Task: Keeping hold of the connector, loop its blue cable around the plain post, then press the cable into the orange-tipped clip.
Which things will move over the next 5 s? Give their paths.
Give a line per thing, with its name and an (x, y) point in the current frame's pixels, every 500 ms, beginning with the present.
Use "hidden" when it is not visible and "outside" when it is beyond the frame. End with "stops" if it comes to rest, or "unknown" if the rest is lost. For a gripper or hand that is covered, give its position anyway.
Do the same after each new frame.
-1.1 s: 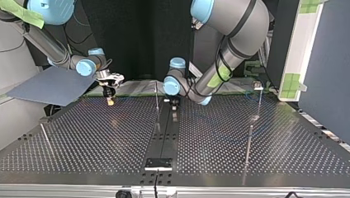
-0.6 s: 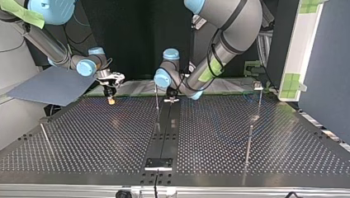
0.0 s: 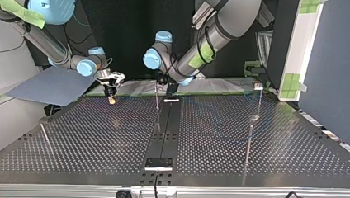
robot's left gripper: (163, 88) (163, 77) (163, 80) (161, 81) (159, 81) (160, 81) (157, 75) (150, 68) (157, 71) (161, 69) (173, 61)

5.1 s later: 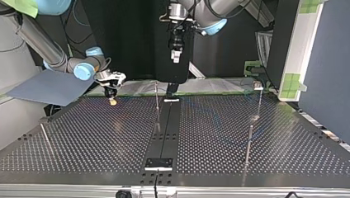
yellow connector: (113, 102) (109, 104) (105, 106) stops
robot's left gripper: (175, 60) (186, 49) (196, 38) (201, 32) stops
robot's right gripper: (114, 101) (109, 104) stops

